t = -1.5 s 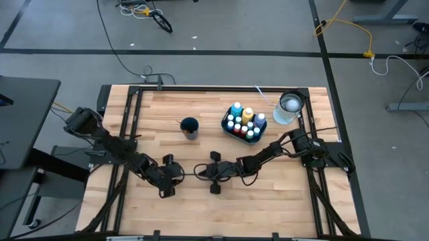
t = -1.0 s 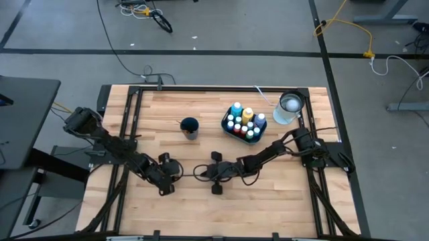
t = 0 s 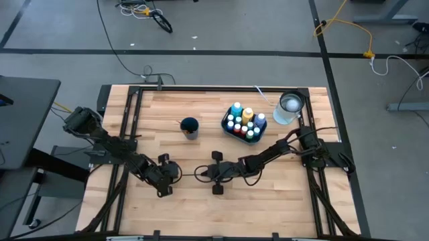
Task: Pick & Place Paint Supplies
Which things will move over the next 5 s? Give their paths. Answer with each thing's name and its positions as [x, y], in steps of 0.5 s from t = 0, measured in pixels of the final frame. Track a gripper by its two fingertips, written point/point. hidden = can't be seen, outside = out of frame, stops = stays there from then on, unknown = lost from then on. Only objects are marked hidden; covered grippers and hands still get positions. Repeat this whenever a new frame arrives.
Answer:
robot's left gripper: [176, 176]/[176, 178] [177, 177]/[177, 178] [178, 177]/[178, 177] [179, 177]/[179, 177] [179, 177]/[179, 177] [179, 177]/[179, 177] [180, 175]/[180, 175] [183, 173]/[183, 173] stops
robot's right gripper: [201, 175]/[201, 175] [202, 175]/[202, 175] [199, 177]/[199, 172] [203, 180]/[203, 171] [204, 171]/[204, 170] [206, 174]/[206, 166] [208, 164]/[209, 164] [210, 162]/[210, 158] [198, 180]/[197, 173] [189, 180]/[189, 170] [188, 175]/[188, 174]

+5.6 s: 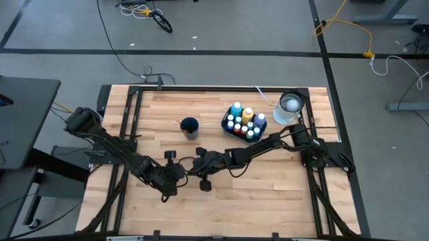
thin dark paintbrush: [197, 175] [199, 169] [202, 137] [192, 120] [184, 122] [188, 130] stops
robot's left gripper: [184, 171]/[184, 173] [185, 169]/[186, 173] [184, 155]/[185, 159] [181, 142]/[183, 146] [181, 141]/[183, 145] [181, 141]/[183, 145] [174, 135]/[176, 139] [165, 128]/[166, 132] [169, 130]/[169, 133] [163, 126]/[164, 129] [167, 129]/[168, 132]
robot's right gripper: [187, 175]/[187, 174] [195, 168]/[195, 168] [199, 136]/[199, 136] [189, 117]/[190, 116] [178, 113]/[178, 112] [178, 114]/[180, 110] [182, 121]/[183, 116] [215, 130]/[215, 127] [252, 130]/[253, 128] [267, 138]/[267, 136] [271, 141]/[271, 138]

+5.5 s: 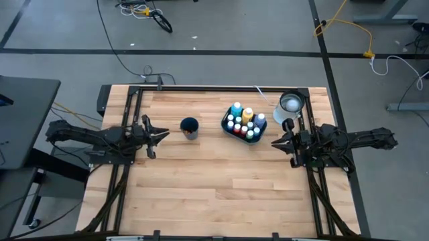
robot's left gripper: [169, 130]/[170, 133] [169, 130]/[170, 133] [169, 129]/[169, 132] [170, 132]/[170, 135] [172, 138]/[172, 141] stops

